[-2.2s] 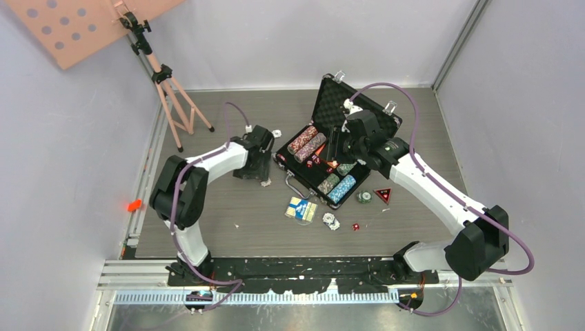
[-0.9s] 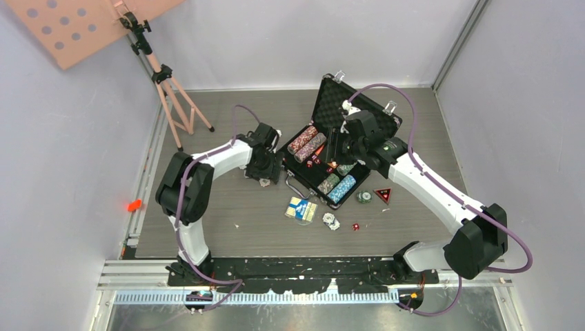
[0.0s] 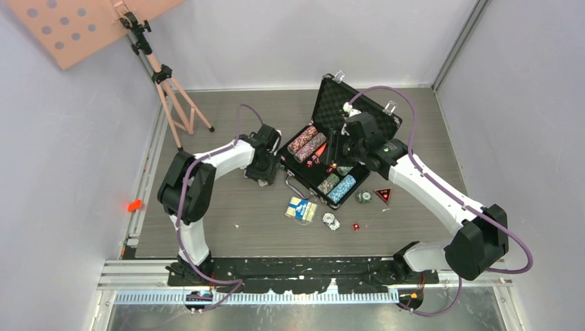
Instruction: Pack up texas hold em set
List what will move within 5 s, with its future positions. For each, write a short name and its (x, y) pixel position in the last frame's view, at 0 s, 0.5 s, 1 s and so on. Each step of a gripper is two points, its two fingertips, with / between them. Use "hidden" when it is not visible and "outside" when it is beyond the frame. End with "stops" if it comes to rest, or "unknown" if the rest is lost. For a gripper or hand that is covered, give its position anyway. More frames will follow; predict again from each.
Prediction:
white poker chip: (263, 182) (264, 182) hidden (289, 174) (291, 172) (293, 173) (295, 166) (294, 157) (290, 150) hidden hidden
robot's left gripper: (258, 180)/(271, 183) (260, 181)/(270, 183) (262, 181)/(272, 184) (273, 180)/(281, 184) (283, 171)/(291, 176) (288, 173)/(295, 179) (285, 171)/(298, 181) (256, 160)/(278, 164) (247, 154)/(269, 155) stops
robot's right gripper: (320, 159)/(331, 160) (321, 158)/(332, 159) (314, 165)/(324, 167) (298, 163)/(307, 166) (294, 168)/(301, 171) (293, 171)/(299, 173) (296, 172)/(296, 172) (300, 154)/(300, 154) (290, 144)/(290, 144) (291, 148)/(294, 147) (290, 150)/(300, 144)

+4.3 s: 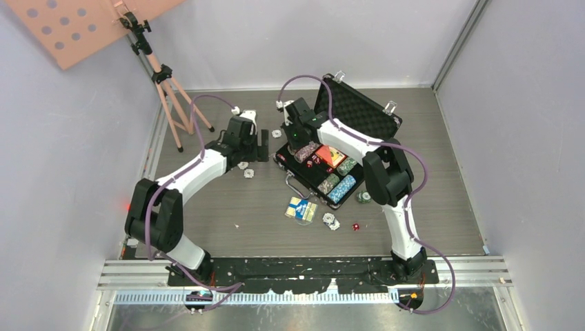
robot's left gripper: (245, 154)/(267, 155) (247, 156)/(269, 157) (253, 152)/(271, 156) (256, 152)/(271, 155) (256, 155)/(270, 157) (259, 153)/(270, 156) (260, 153)/(268, 156) (255, 160)/(265, 162) (267, 161)/(275, 164) (286, 162)/(293, 168) (287, 163)/(293, 169)
robot's right gripper: (292, 148)/(292, 148) (291, 150)/(299, 145) (293, 153)/(304, 147) (303, 159)/(315, 156) (305, 159)/(317, 156) (306, 159)/(318, 156) (306, 159)/(318, 155) (310, 159)/(322, 157) (299, 157)/(310, 157) (292, 162)/(299, 163) (291, 166)/(296, 167)

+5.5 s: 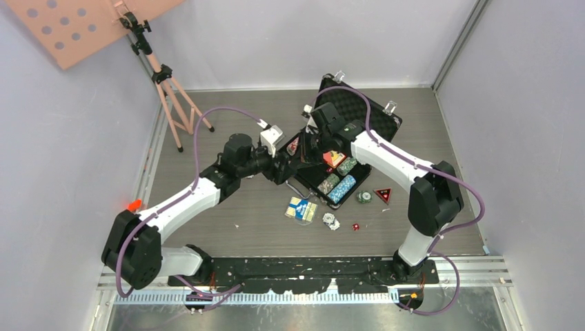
robot's left gripper: (284, 158)/(296, 170) (250, 145)/(272, 148) (242, 148)/(263, 149) (240, 148)/(259, 150) (243, 149)/(261, 152) (244, 154)/(259, 156) (243, 154)/(258, 155) (244, 157)/(254, 157) (248, 158)/(256, 159) (245, 157)/(263, 158) (244, 160)/(261, 162)
robot's right gripper: (291, 167)/(292, 167) (298, 152)/(299, 152) (292, 147)/(292, 147) (290, 150)/(294, 147) (288, 150)/(296, 146) (293, 144)/(305, 140) (304, 154)/(317, 150) (308, 153)/(322, 149) (309, 154)/(323, 151) stops

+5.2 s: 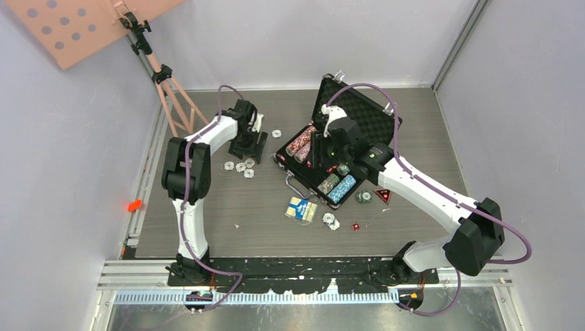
white poker chip: (250, 163) (250, 163) (253, 164) (254, 164) (255, 164) (255, 165) hidden (292, 168) hidden hidden hidden
robot's left gripper: (243, 158)/(259, 162) (246, 161)/(254, 163) (248, 161)/(264, 165) (250, 161)/(264, 166) (250, 163)/(262, 166) (252, 163)/(261, 166) (261, 159)/(270, 163) (278, 166)/(285, 171) (292, 167)/(298, 172) (293, 165)/(299, 171) (291, 158)/(305, 171)
robot's right gripper: (308, 157)/(322, 154) (311, 158)/(324, 155) (313, 160)/(326, 158) (314, 159)/(327, 157) (315, 160)/(327, 158) (313, 161)/(326, 160) (306, 165)/(317, 166) (303, 157)/(311, 159) (299, 163)/(305, 165) (297, 166)/(301, 167) (296, 165)/(297, 165)

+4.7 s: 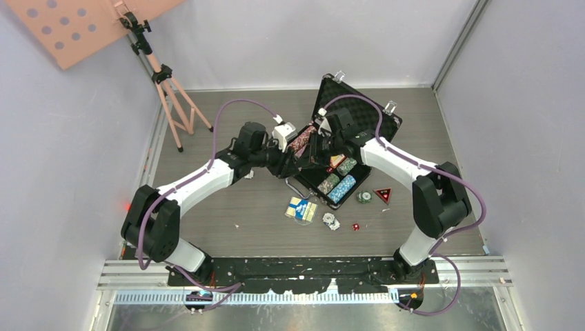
white poker chip: hidden hidden (302, 149) hidden hidden hidden (287, 155) hidden hidden hidden (286, 157)
robot's left gripper: (294, 165)/(299, 171) (283, 158)/(299, 169) (250, 159)/(272, 162) (229, 171)/(253, 171) (229, 168)/(253, 167) (229, 167)/(254, 166) (230, 166)/(255, 166) (225, 166)/(249, 164) stops
robot's right gripper: (296, 166)/(298, 167) (296, 156)/(296, 156) (287, 151)/(287, 151) (291, 151)/(291, 150) (286, 154)/(293, 150) (286, 152)/(295, 148) (285, 147)/(295, 143) (278, 155)/(278, 155) (279, 156)/(279, 156) (284, 156)/(284, 156) (286, 153)/(287, 152)

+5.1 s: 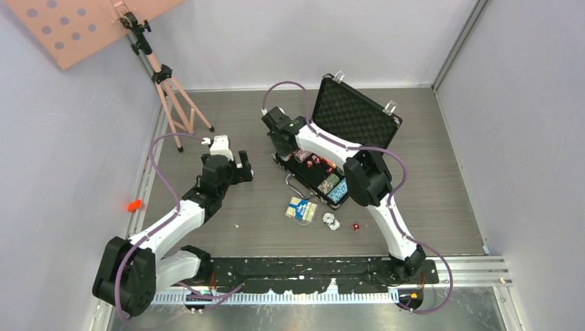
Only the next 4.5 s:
robot's left gripper: (224, 167)/(249, 165) (225, 167)/(249, 165) (225, 167)/(250, 165) (225, 167)/(250, 165) (226, 167)/(250, 165) (226, 168)/(250, 166) (226, 169)/(251, 168) (245, 132)/(268, 132) (263, 126)/(282, 128) (269, 129)/(281, 131)
robot's right gripper: (285, 153)/(286, 153) (281, 157)/(283, 156) (279, 156)/(280, 155) (282, 159)/(282, 159) (288, 157)/(288, 157) (282, 156)/(283, 156) (282, 150)/(292, 146) (310, 159)/(331, 154) (325, 162)/(346, 158) (324, 163)/(345, 159)

